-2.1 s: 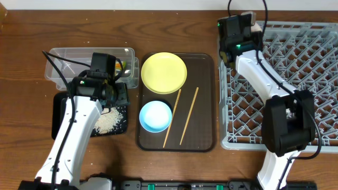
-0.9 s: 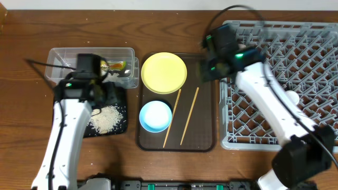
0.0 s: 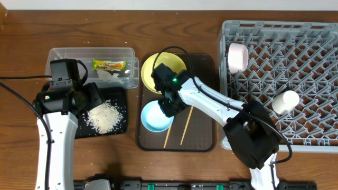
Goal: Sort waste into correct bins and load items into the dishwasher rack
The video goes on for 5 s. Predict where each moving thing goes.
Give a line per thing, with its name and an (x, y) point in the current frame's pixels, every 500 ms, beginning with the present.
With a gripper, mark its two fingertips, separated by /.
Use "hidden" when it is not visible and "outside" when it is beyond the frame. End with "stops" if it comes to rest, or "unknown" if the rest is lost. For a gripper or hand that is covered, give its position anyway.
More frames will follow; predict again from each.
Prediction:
light blue bowl: (157, 116) (184, 84) (214, 48) (268, 19) hidden hidden hidden hidden (263, 46) stops
robot's right gripper: (170, 111)/(171, 111) (173, 110)/(173, 110) (231, 43)/(231, 43) (310, 24)/(310, 24) (304, 34)/(304, 34) (293, 36)/(293, 36) (272, 56)/(279, 55) (252, 32)/(264, 33) (188, 55)/(198, 53) (183, 71)/(189, 71) (185, 70)/(185, 70)

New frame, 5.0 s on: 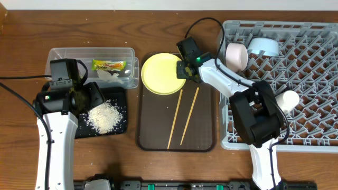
yellow plate: (164, 74) (188, 65) (262, 56) (282, 76) (274, 74) (269, 75) stops
wooden chopstick: (189, 116) (189, 116) (189, 116) (189, 116) (189, 116) (189, 116) (189, 116) (189, 116) (189, 116) (199, 112) (216, 106)
robot's right gripper: (185, 71)/(185, 71) (208, 43)/(208, 43) (300, 54)/(300, 54) (318, 64)/(318, 64) (298, 61)/(298, 61) (273, 60)/(288, 61) (253, 54)/(271, 56) (192, 88)/(207, 88) (182, 111)/(195, 111) (187, 110)/(192, 110) (198, 108)/(198, 108)

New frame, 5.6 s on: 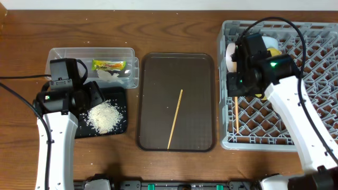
wooden chopstick: (236, 99) (234, 103) stops
wooden chopstick: (175, 119) (175, 119) (175, 119) (175, 119) (175, 119) (175, 119) (180, 120) (202, 104) (221, 100) (230, 111) (229, 112)
robot's left gripper: (81, 104)/(98, 95) (81, 104)/(98, 95) (81, 104)/(98, 95) (81, 104)/(98, 95) (81, 104)/(98, 95) (81, 104)/(98, 95) (81, 105)/(98, 95) (81, 105)/(98, 95) (81, 105)/(98, 96) (81, 105)/(98, 96) (88, 97)/(104, 89)
robot's right gripper: (235, 88)/(235, 88) (232, 91)/(238, 91) (228, 78)/(237, 77) (186, 73)/(197, 70) (166, 105)/(176, 103) (173, 111)/(182, 110) (178, 110)/(178, 110) (195, 90)/(195, 90) (237, 87)/(237, 87) (236, 91)/(243, 91) (239, 77)/(249, 78)

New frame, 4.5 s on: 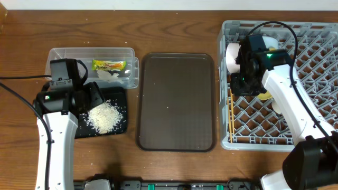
robot's left gripper: (81, 105)/(98, 96) (88, 97)/(104, 89) (103, 104)/(121, 101) (92, 114)/(118, 110) (88, 119)/(117, 115) stops
robot's right gripper: (236, 91)/(243, 91) (239, 77)/(249, 78) (256, 73)/(284, 79) (260, 87)/(291, 92) (261, 114)/(292, 118) (259, 125)/(290, 130) (264, 104)/(298, 106) (256, 103)/(288, 103) (251, 108)/(281, 107) stops

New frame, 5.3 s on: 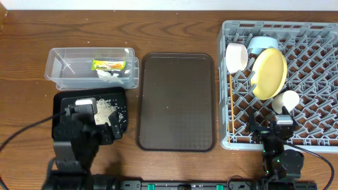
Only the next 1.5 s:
robot's left gripper: (87, 116)/(116, 112) (92, 108)/(119, 106) stops

